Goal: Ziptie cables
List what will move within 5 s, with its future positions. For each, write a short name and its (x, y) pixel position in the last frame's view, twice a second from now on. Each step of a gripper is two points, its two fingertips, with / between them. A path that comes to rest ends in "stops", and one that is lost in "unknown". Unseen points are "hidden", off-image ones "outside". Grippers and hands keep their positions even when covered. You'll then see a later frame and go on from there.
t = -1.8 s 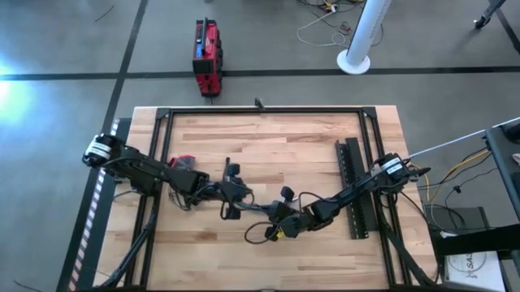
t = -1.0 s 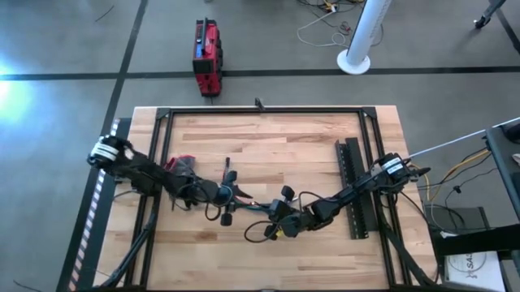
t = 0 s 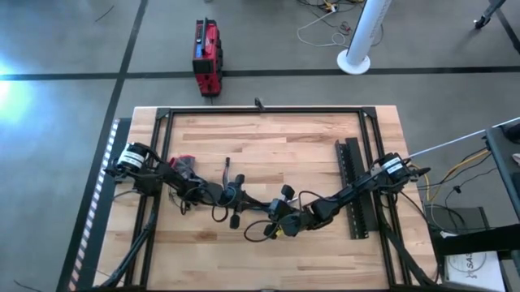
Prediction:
left gripper: (265, 205)/(263, 208) (239, 184)/(239, 186) (227, 193)/(227, 195) (236, 197)/(235, 199) (239, 195)/(239, 198) (242, 192)/(241, 195) (236, 182)/(235, 185) (226, 170)/(224, 173) (216, 177)/(213, 179) (212, 186)/(209, 188) (216, 193)/(213, 195)

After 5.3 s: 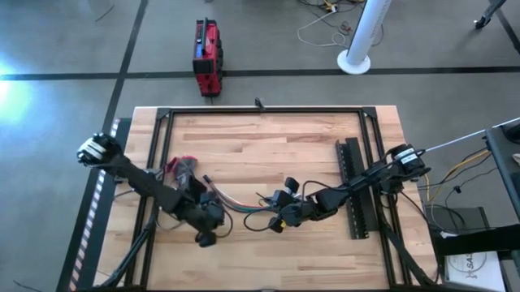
multicolored cable bundle: (236, 204) (236, 204) (238, 194) (240, 183) (239, 181) (238, 179) (236, 178) (235, 178) (235, 179) (238, 179) (239, 181)
black zip tie: (266, 200) (264, 200) (264, 195) (264, 191) (265, 189) (265, 188) (266, 187) (268, 185) (271, 183) (276, 185) (278, 189)
left gripper: (219, 200)/(216, 200) (236, 203)/(236, 207) (228, 192)/(228, 196) (219, 182)/(221, 186) (219, 175)/(218, 178) (218, 168)/(216, 171) (216, 163)/(213, 165) (213, 165)/(210, 169) (221, 167)/(219, 171) (248, 179)/(247, 182) (263, 188)/(262, 193)
right gripper: (266, 199)/(264, 202) (265, 199)/(263, 202) (265, 194)/(263, 198) (265, 190)/(263, 193) (266, 189)/(264, 192) (267, 188)/(265, 191) (268, 187)/(266, 190) (269, 185)/(268, 188) (272, 184)/(270, 187) (277, 186)/(274, 188) (279, 189)/(277, 192)

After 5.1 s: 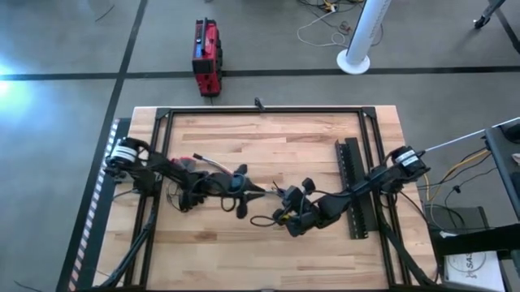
left gripper: (266, 190)/(265, 195) (275, 188)/(272, 196) (281, 190)/(277, 198) (282, 189)/(278, 195) (282, 188)/(279, 192) (267, 182)/(265, 185) (253, 175)/(251, 178) (238, 169)/(237, 170) (258, 180)/(257, 183) (278, 191)/(276, 196) (284, 189)/(281, 193)

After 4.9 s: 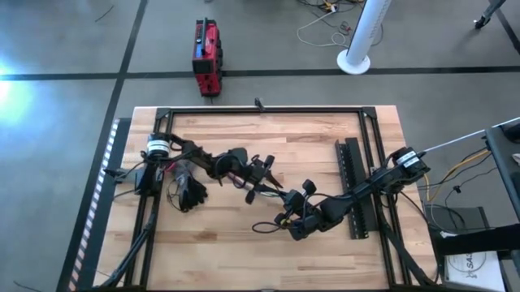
black zip tie: (275, 186) (275, 187) (275, 187) (275, 187) (270, 186) (265, 183) (264, 182) (268, 180) stops
left gripper: (284, 188)/(280, 193) (284, 193)/(282, 195) (284, 189)/(280, 194) (284, 189)/(280, 193) (274, 187)/(272, 188) (253, 177)/(251, 179) (249, 181)/(248, 183) (262, 180)/(260, 185) (252, 169)/(248, 180) (239, 184)/(232, 195) (256, 194)/(253, 202)

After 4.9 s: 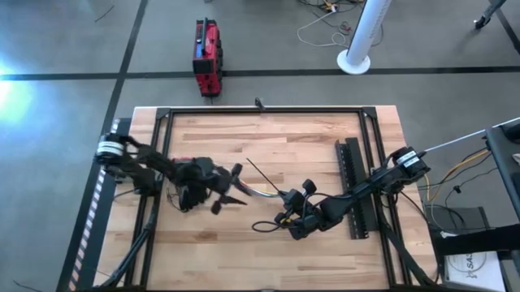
black zip tie: (265, 178) (265, 178) (265, 178) (265, 178) (265, 181) (264, 188) (264, 194) (278, 185) (293, 179) (296, 179) (291, 178)
left gripper: (252, 195)/(248, 204) (273, 187)/(271, 194) (274, 188)/(273, 193) (275, 188)/(274, 191) (272, 189)/(271, 191) (263, 191)/(261, 193) (253, 194)/(252, 195) (247, 203)/(246, 205) (251, 213)/(250, 214) (263, 210)/(262, 212) (273, 203)/(272, 207)
right gripper: (280, 191)/(278, 194) (280, 191)/(278, 194) (280, 191)/(278, 194) (280, 191)/(277, 194) (280, 192)/(277, 196) (280, 196)/(277, 201) (281, 200)/(278, 206) (283, 201)/(280, 210) (292, 200)/(290, 211) (293, 199)/(292, 209) (288, 199)/(287, 206)

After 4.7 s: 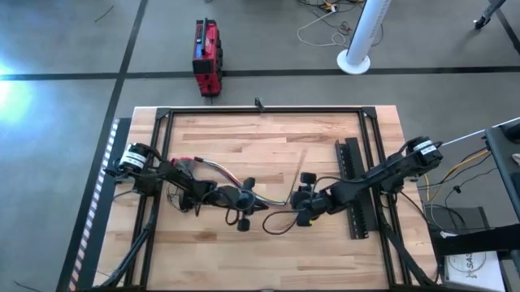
black zip tie: (296, 178) (288, 178) (282, 177) (283, 177) (283, 181) (282, 186) (280, 192) (279, 197) (277, 205) (276, 212) (273, 216)
left gripper: (269, 206)/(268, 208) (275, 200)/(275, 206) (281, 194)/(281, 203) (283, 189)/(283, 199) (285, 190)/(284, 195) (285, 194)/(284, 197) (285, 199)/(284, 202) (285, 204)/(284, 207) (281, 215)/(279, 217) (276, 224)/(275, 226) (272, 228)/(271, 230)
right gripper: (290, 199)/(289, 207) (286, 200)/(286, 205) (284, 200)/(284, 204) (284, 200)/(284, 204) (284, 200)/(284, 204) (283, 201)/(283, 205) (283, 202)/(283, 206) (283, 204)/(283, 207) (279, 206)/(280, 209) (275, 208)/(277, 212) (273, 213)/(274, 216)

